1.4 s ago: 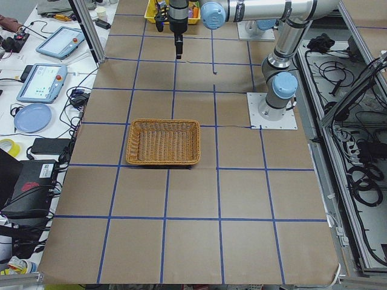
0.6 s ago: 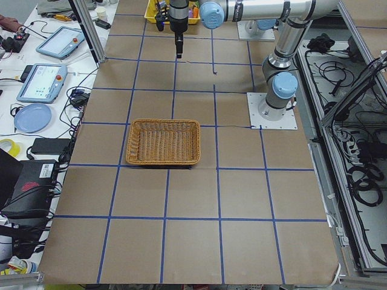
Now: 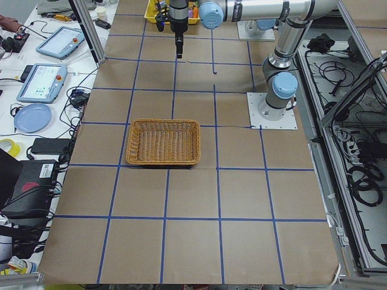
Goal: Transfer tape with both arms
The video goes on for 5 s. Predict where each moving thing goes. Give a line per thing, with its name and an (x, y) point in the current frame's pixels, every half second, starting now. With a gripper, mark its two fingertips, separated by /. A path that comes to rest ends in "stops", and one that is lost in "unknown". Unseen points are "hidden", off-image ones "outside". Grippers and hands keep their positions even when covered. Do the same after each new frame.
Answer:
robot's right gripper: outside outside outside outside outside outside outside outside outside outside (178, 3)/outside

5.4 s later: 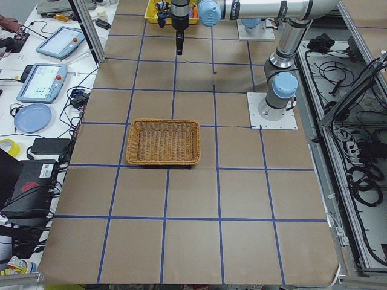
yellow tape roll: hidden hidden hidden hidden (164, 25) (168, 45) (171, 54) (174, 59) stops
robot's left gripper: (180, 55)/(181, 43) (180, 55)/(181, 43) (180, 55)/(181, 43) (180, 55)/(181, 43) (180, 55)/(181, 43) (180, 55)/(181, 43) (180, 56)/(181, 44) (181, 57)/(182, 45) (180, 57)/(181, 45) (178, 55)/(178, 43) (174, 47)/(175, 35)
robot's right gripper: (178, 5)/outside (177, 5)/(176, 3) (174, 1)/outside outside (166, 18)/(166, 16) (171, 41)/(171, 39) (174, 51)/(175, 49) (176, 54)/(176, 51) (173, 50)/(174, 43) (174, 23)/(176, 15) outside

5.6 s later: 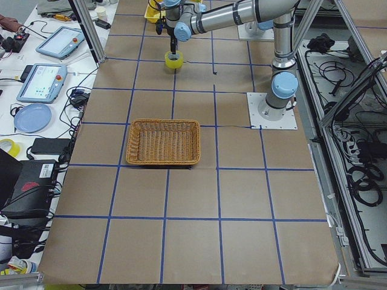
yellow tape roll: (174, 60) (174, 60) (174, 60) (171, 64) (163, 73) (162, 96) (162, 119) (166, 128) (169, 138) (171, 141) (171, 141)
robot's left gripper: (175, 55)/(176, 43) (174, 67)/(175, 57) (173, 69)/(174, 61) (172, 67)/(172, 65) (162, 79)/(163, 76) (156, 102)/(157, 99) (159, 132)/(161, 129) (166, 148)/(167, 144) (165, 153)/(168, 143) (156, 137)/(159, 124) (161, 99)/(163, 86)

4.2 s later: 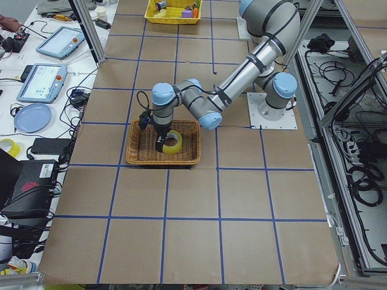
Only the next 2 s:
robot's left gripper: (161, 151)/(165, 137) (156, 124)/(159, 111) (166, 85)/(167, 72) (177, 61)/(178, 49) (181, 52)/(181, 40)

